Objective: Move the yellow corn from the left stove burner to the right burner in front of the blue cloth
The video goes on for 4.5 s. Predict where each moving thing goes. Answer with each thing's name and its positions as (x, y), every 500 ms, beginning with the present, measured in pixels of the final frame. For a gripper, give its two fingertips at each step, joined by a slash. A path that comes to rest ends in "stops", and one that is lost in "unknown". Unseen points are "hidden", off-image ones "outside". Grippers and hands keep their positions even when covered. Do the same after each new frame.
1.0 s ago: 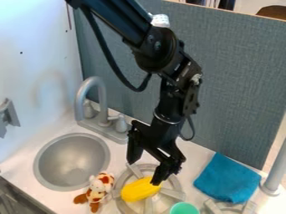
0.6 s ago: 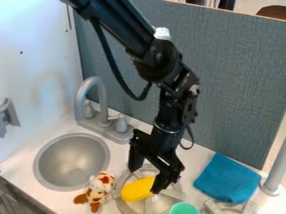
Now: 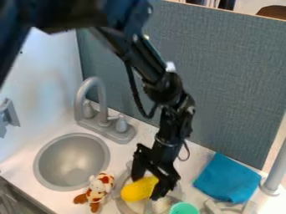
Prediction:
yellow toy corn: (141, 189) (144, 187) (162, 172) (185, 167) (229, 203) hidden hidden hidden hidden hidden
black robot gripper: (135, 180)/(154, 199) (137, 183)/(156, 202) (154, 169)/(172, 185) (176, 164)/(195, 179) (220, 198)/(240, 212) outside outside outside outside (207, 191)/(236, 211)

